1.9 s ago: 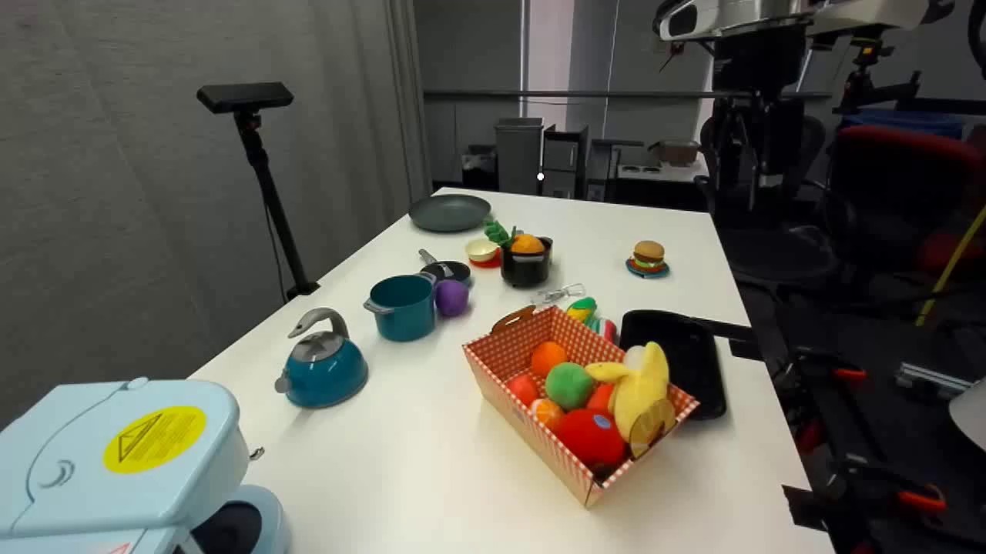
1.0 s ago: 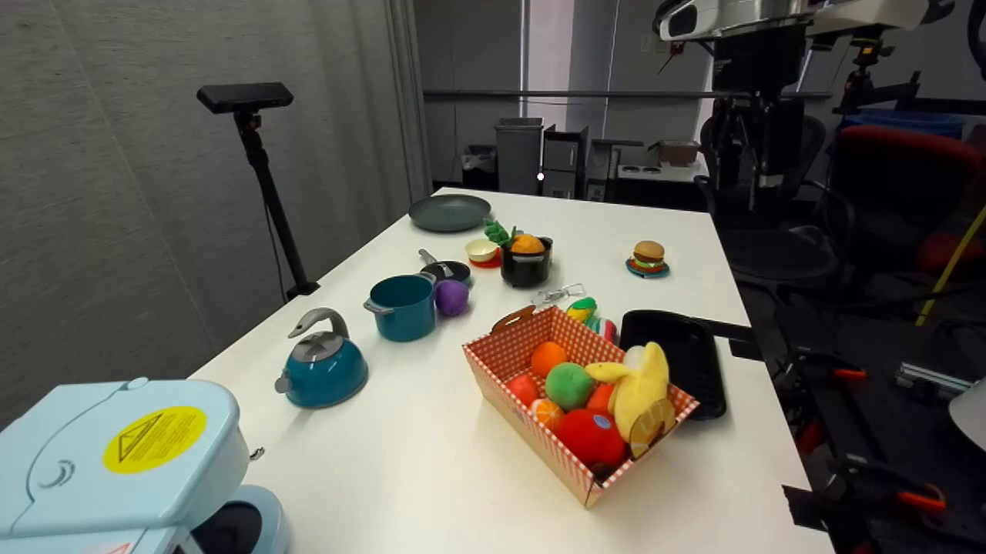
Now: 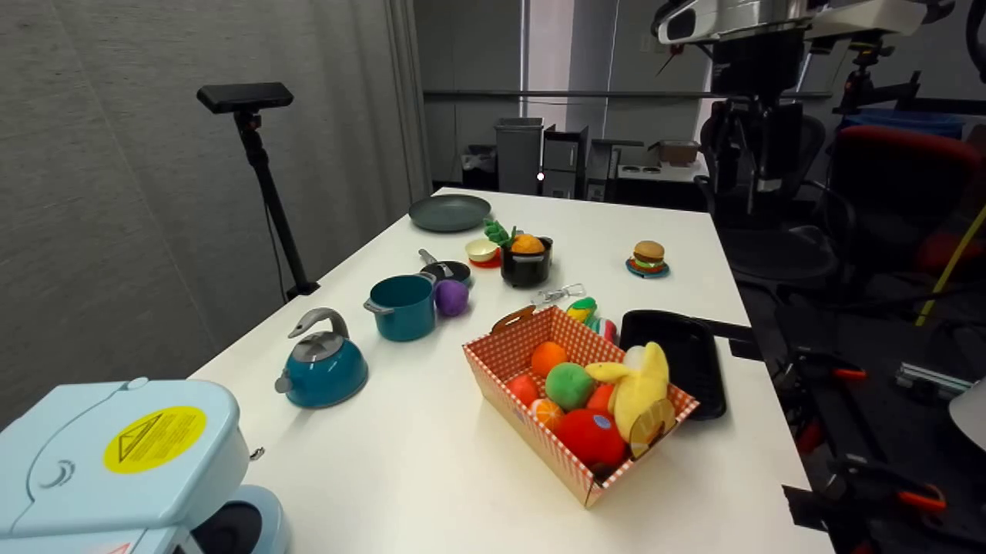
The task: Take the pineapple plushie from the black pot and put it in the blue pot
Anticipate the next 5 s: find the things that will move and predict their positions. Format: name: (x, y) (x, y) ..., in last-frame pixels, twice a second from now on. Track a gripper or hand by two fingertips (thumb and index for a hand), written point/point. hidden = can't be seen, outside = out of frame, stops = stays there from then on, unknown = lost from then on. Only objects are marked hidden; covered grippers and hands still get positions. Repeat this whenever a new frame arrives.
human hand: outside outside outside outside outside outside (980, 174)/(969, 188) (954, 181)/(938, 196) (929, 191)/(914, 208) (908, 202)/(894, 220) (901, 218)/(887, 234)
gripper: (725, 191)/(757, 211) (723, 190)/(754, 210) (723, 190)/(754, 210) (715, 191)/(744, 212) (671, 187)/(685, 208) (626, 178)/(626, 198) (587, 176)/(575, 194) (559, 174)/(540, 190) (549, 178)/(525, 192) (534, 186)/(508, 199) (522, 193)/(494, 205)

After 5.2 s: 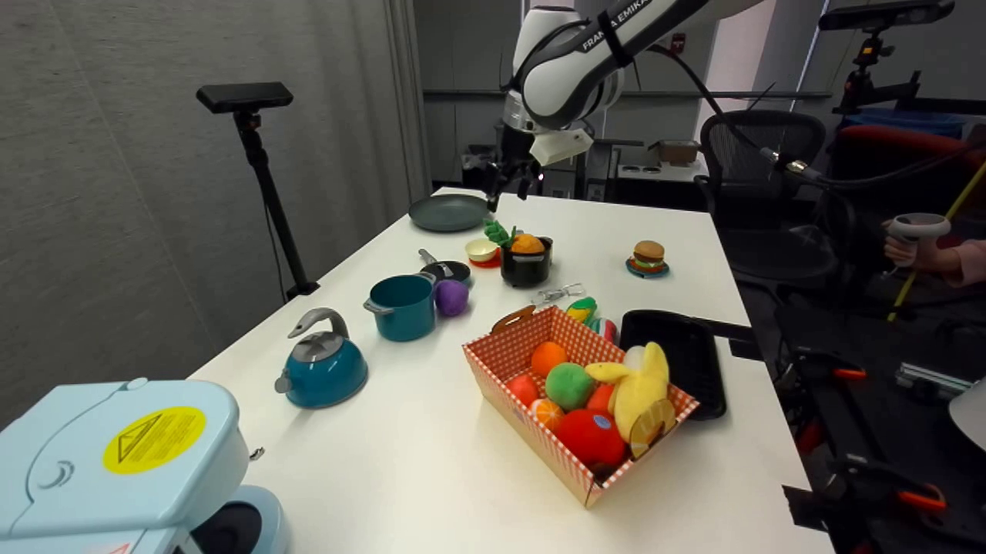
pineapple plushie: (518, 246) (518, 246) (518, 246) (518, 246) (516, 246) (514, 244) (507, 230) (488, 223) (463, 244) (444, 251) (432, 252)
human hand: (898, 225)/(884, 240) (896, 236)/(880, 253) (884, 240)/(867, 258) (884, 243)/(867, 261) (921, 235)/(900, 255) (947, 211)/(926, 231) (941, 199)/(921, 221) (939, 203)/(921, 226) (933, 204)/(916, 227) (915, 203)/(899, 224) (895, 203)/(881, 221)
gripper: (521, 197)/(494, 209) (523, 214)/(495, 227) (516, 224)/(489, 237) (503, 228)/(483, 238) (494, 236)/(489, 238) (489, 233)/(487, 234) (480, 217)/(478, 218) (461, 206)/(459, 207) (442, 215)/(440, 217) (425, 222)/(422, 224) (410, 221)/(408, 222)

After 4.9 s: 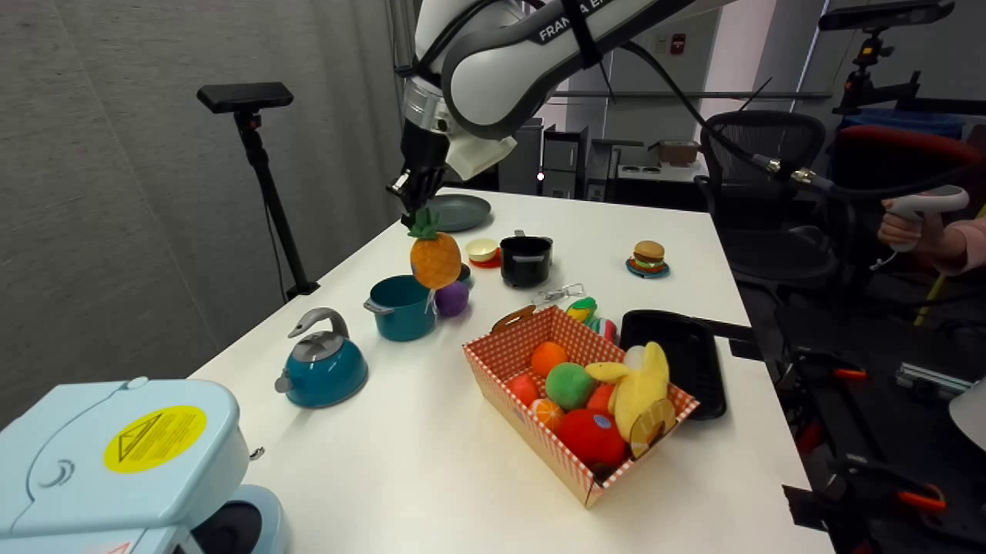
pineapple plushie: (433, 252) (429, 253) (426, 254) (410, 268) (393, 285) stops
human hand: (897, 203)/(883, 220) (883, 205)/(869, 224) (869, 206)/(855, 227) (875, 209)/(859, 233) (884, 213)/(866, 239) outside outside outside outside outside outside
gripper: (412, 221)/(409, 223) (404, 217)/(402, 218) (403, 223)/(401, 224) (394, 219)/(391, 221) (409, 216)/(389, 230) (420, 215)/(392, 239) (423, 218)/(397, 243) (424, 225)/(398, 250) (442, 234)/(420, 262) (481, 236)/(465, 267) (552, 237)/(550, 274)

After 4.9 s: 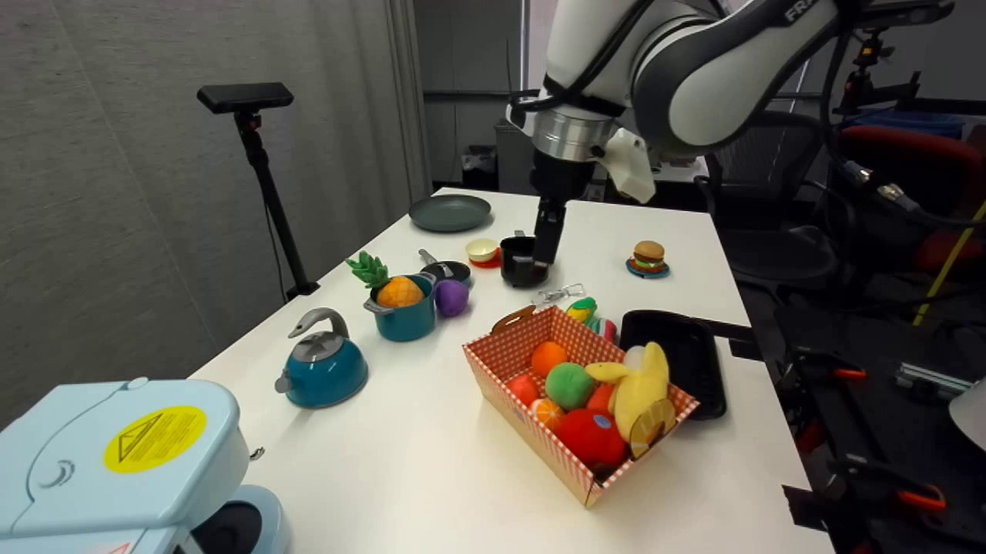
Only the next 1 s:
gripper: (541, 237)/(537, 273) (616, 241)/(628, 284) (625, 240)/(638, 283)

